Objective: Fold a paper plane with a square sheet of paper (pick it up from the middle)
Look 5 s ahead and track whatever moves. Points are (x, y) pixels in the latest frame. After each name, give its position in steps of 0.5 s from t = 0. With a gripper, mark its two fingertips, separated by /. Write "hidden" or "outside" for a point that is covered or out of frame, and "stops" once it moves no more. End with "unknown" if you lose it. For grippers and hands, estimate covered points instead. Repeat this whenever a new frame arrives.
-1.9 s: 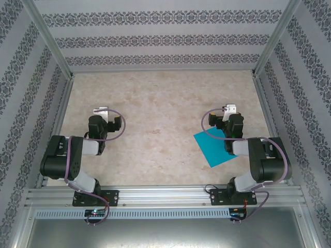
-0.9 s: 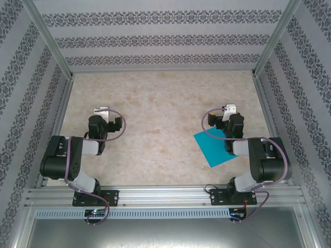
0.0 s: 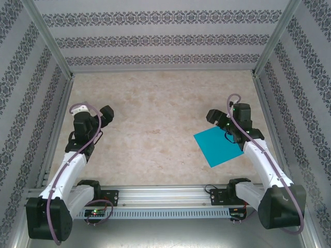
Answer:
turquoise square paper sheet: (218, 145) (218, 145) (215, 143) (209, 140) (201, 136) (192, 132) (182, 134) (180, 134) (178, 136) stops
robot's left gripper: (94, 117)/(108, 108) (123, 124)/(137, 119) (129, 128)/(143, 124) (127, 127)/(142, 122) (126, 126)/(141, 121) (128, 125)/(143, 121) (128, 125)/(143, 121) (138, 124)/(153, 122) (141, 125)/(157, 123) (138, 121)/(154, 119) (133, 122)/(149, 118)
robot's right gripper: (210, 114)/(223, 121) (201, 136)/(214, 144) (197, 146)/(211, 154) (182, 135)/(194, 145) (178, 127)/(191, 134) (179, 134)/(191, 142) (164, 134)/(175, 144) (182, 126)/(195, 132) (180, 135)/(193, 142) (175, 134)/(191, 138) (172, 130)/(190, 130)

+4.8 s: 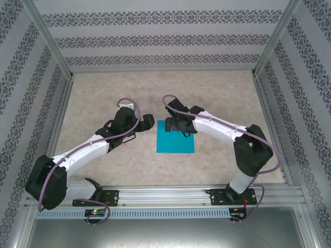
turquoise square paper sheet: (175, 136) (175, 136) (175, 136) (175, 136) (175, 136) (174, 137) (169, 136) (156, 129) (158, 133) (162, 135) (165, 136)
robot's right gripper: (171, 127)/(189, 128) (171, 131)/(189, 130) (167, 135)/(185, 135) (167, 134)/(184, 135) (167, 134)/(183, 136) (168, 135)/(182, 135) (167, 134)/(172, 135) (153, 123)/(157, 126) (158, 130)/(166, 134) (164, 131)/(172, 133) (166, 134)/(174, 135)

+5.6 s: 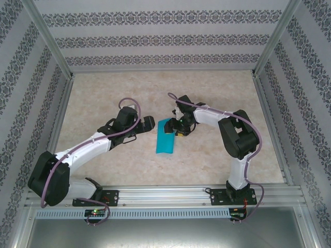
robot's left gripper: (136, 125)/(152, 122) (139, 128)/(155, 125) (140, 127)/(156, 124) (140, 128)/(156, 124) (141, 128)/(157, 124) (141, 129)/(157, 125) (142, 129)/(157, 125) (145, 131)/(153, 129) (148, 131)/(154, 129) (149, 131)/(154, 129) (159, 130)/(160, 130)

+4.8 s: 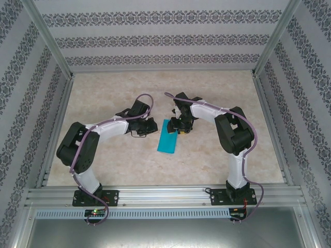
robot's left gripper: (154, 130)/(156, 130) (162, 133)/(162, 132) (164, 133)/(164, 133) (164, 133)/(164, 133) (160, 127)/(163, 126) (154, 124)/(157, 123) (154, 126)/(157, 124) (155, 127)/(158, 126) (158, 130)/(161, 129) (165, 133)/(166, 132) (165, 134)/(166, 134)

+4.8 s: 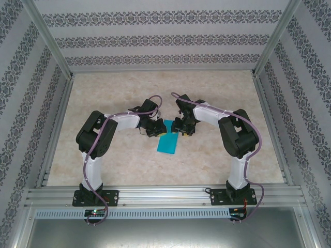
robot's right gripper: (174, 133)/(183, 135) (175, 123)/(177, 124) (171, 135)/(171, 135) (174, 140)/(174, 141) (172, 138)/(172, 138) (173, 145)/(173, 145) (171, 148)/(171, 149) (169, 149)/(170, 149) (170, 152)/(171, 152) (171, 152)/(171, 152) (174, 136)/(175, 136)

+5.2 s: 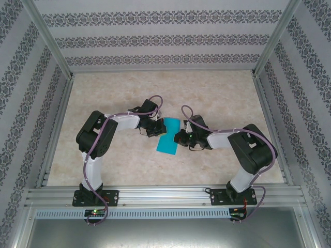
robot's right gripper: (174, 140)/(174, 140) (173, 135)/(174, 135) (174, 136)/(175, 136) (173, 127)/(174, 127) (175, 132)/(176, 132) (175, 125)/(176, 125) (176, 128)/(177, 129) (176, 124)/(177, 125) (177, 122)/(178, 122) stops

